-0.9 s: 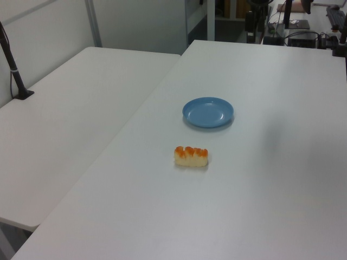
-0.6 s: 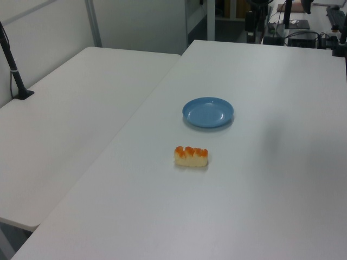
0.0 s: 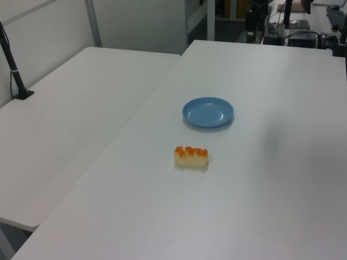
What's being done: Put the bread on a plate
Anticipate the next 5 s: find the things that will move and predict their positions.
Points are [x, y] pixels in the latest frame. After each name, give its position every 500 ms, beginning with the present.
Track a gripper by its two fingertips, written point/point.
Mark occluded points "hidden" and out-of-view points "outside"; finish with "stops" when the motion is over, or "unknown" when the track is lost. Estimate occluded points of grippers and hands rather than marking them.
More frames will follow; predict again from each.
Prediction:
bread loaf: [191, 157] [191, 157] [191, 157] [191, 157] [191, 157] [191, 157] [191, 157] [191, 157] [188, 155] [194, 116] [204, 96]
gripper: [261, 31]/[252, 41] [262, 30]/[253, 40] [262, 30]/[253, 40] [259, 32]/[250, 42] [234, 62]/[229, 71] [213, 98]/[209, 110] [202, 135]/[199, 150] [195, 153]/[191, 169] [190, 156]/[188, 163] [194, 119]/[193, 124] [207, 95]/[205, 100]

